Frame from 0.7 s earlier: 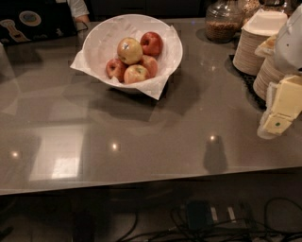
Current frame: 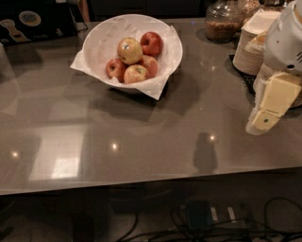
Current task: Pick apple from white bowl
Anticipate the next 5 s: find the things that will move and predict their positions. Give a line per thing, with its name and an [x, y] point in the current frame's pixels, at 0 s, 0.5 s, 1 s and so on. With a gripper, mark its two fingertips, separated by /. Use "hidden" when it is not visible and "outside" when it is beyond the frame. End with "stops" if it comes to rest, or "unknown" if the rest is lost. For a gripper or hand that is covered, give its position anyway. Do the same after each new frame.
robot gripper: [253, 132]/[247, 49] [213, 113]/[216, 36] [173, 94]/[184, 23] [151, 80]/[168, 15] [139, 74]/[159, 13] [137, 72]/[159, 11] [130, 68]/[153, 15] [125, 65]/[146, 22] [121, 63]/[138, 30] [119, 64]/[135, 32] [119, 61]/[133, 35]

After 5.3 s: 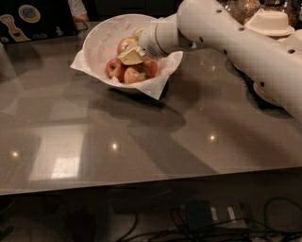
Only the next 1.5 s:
yellow apple with sticker: [130, 51] [128, 50] [129, 43] [130, 37]
robot gripper: [120, 58]/[132, 37] [119, 58]/[130, 37] [120, 53]/[131, 30] [122, 48]/[132, 24]

